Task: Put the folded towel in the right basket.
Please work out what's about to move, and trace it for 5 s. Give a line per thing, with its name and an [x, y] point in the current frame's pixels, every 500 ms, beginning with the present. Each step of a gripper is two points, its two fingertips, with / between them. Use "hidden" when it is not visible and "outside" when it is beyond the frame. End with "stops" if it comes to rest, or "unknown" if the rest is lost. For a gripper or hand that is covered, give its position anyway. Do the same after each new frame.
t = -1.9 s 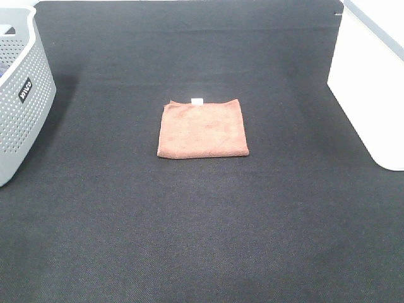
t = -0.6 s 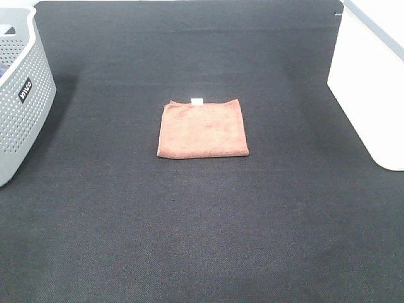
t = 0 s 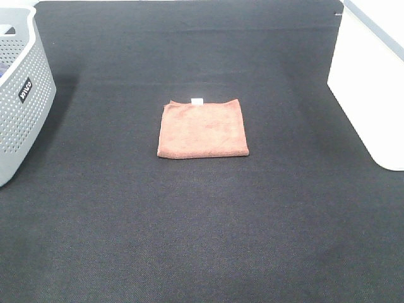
black gripper: outside outside outside outside outside outside outside [366, 27]/[385, 31] [306, 62]/[330, 68] [245, 96]/[276, 104] [221, 118]/[251, 125]

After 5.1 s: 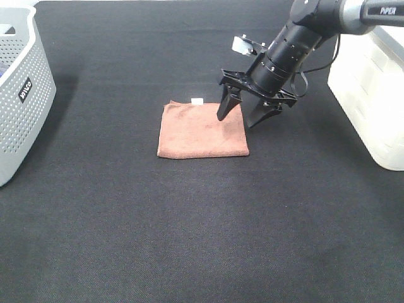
folded orange towel: [203, 130] [203, 130] [203, 130] [203, 129] [223, 108] [271, 60] [319, 11] [358, 12] [393, 13] hidden hidden
black gripper: [220, 120]/[250, 127] [224, 124]/[251, 132] [223, 124]/[247, 130] [229, 126]/[234, 126] [232, 119]/[237, 119] outside outside outside outside outside outside

